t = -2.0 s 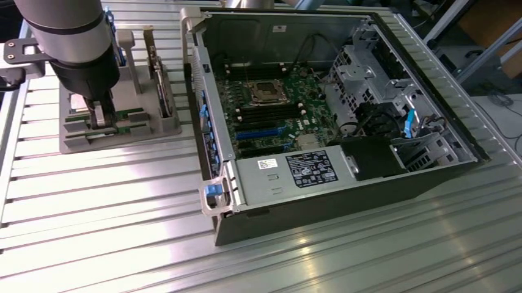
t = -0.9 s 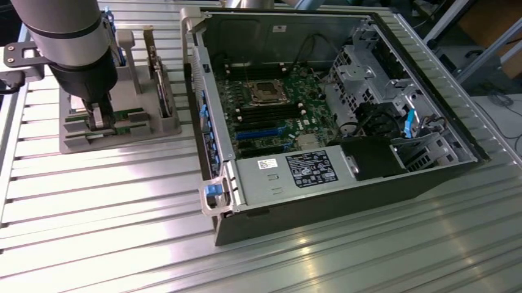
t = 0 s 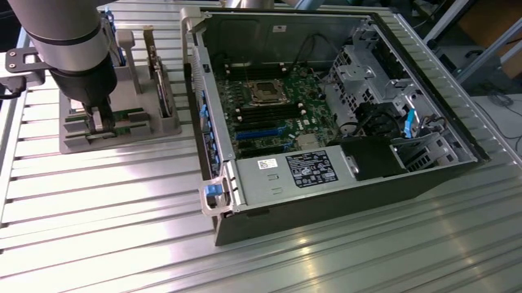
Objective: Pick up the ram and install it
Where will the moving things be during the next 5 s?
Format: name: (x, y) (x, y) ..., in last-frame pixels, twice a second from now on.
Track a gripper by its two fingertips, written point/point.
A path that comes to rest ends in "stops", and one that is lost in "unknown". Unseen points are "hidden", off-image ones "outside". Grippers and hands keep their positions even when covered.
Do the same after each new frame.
black robot gripper: (109, 133)/(108, 125) (109, 133)/(108, 125) (109, 133)/(108, 126) (109, 132)/(108, 127) (109, 131)/(108, 127) (108, 130)/(108, 127) (107, 128)/(107, 126) (106, 127)/(106, 124) stops

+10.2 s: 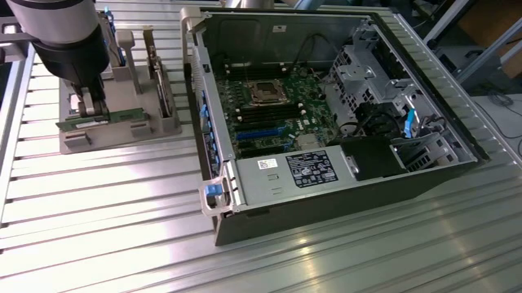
green RAM stick: (100, 120) (100, 119) (99, 118) (98, 117) (98, 115) (97, 113) (95, 112) (94, 110) stops
black robot gripper: (101, 120)/(101, 117) (101, 118)/(101, 116) (100, 117)/(100, 115) (99, 116)/(99, 113) (99, 114)/(99, 112) (98, 113)/(98, 110) (97, 111)/(97, 108) (96, 109)/(96, 107) stops

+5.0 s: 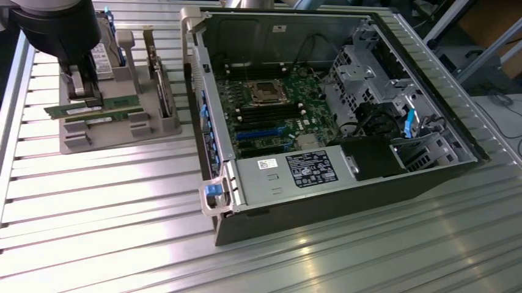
green RAM stick: (92, 107) (92, 106) (91, 105) (91, 104) (90, 102) (89, 101) (89, 100) (88, 99) (88, 98) stops
black robot gripper: (94, 106)/(94, 103) (93, 105)/(93, 102) (93, 103)/(93, 101) (93, 102)/(93, 100) (92, 101)/(92, 99) (92, 100)/(92, 98) (91, 99)/(91, 96) (91, 98)/(91, 95) (90, 97)/(90, 94) stops

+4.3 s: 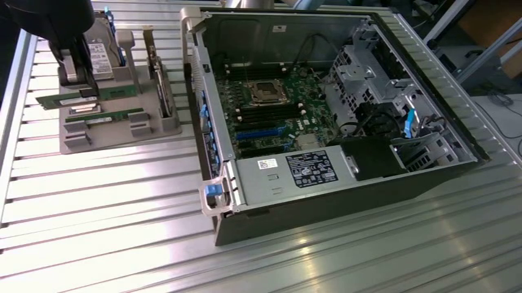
green RAM stick: (87, 97) (86, 95) (85, 94) (84, 92) (82, 88) (80, 84) (78, 80) (76, 77) (75, 74) (73, 71) (71, 67)
black robot gripper: (89, 96)/(89, 94) (88, 94)/(88, 92) (87, 93)/(87, 90) (86, 90)/(86, 88) (84, 86)/(84, 84) (82, 82)/(82, 80) (80, 78)/(80, 76) (79, 75)/(79, 73) (78, 72)/(78, 70) (76, 69)/(76, 67) (74, 65)/(74, 63)

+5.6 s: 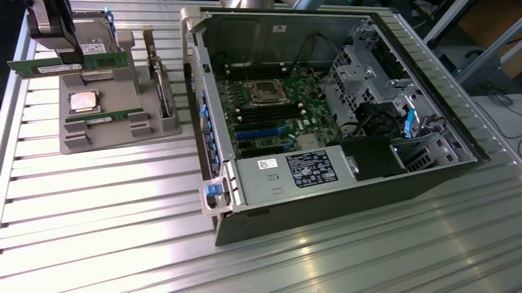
green RAM stick: (69, 64) (67, 62) (65, 58) (63, 53) (60, 49) (60, 46) (62, 46) (67, 45) (71, 45) (74, 45) (77, 45)
black robot gripper: (73, 63)/(73, 60) (71, 60)/(71, 57) (69, 56)/(69, 53) (67, 51)/(67, 48) (64, 46)/(64, 43) (64, 43)/(64, 40) (66, 43)/(66, 39) (72, 42)/(72, 39) (76, 42)/(76, 39) (79, 42)/(79, 39) (82, 42)/(82, 38)

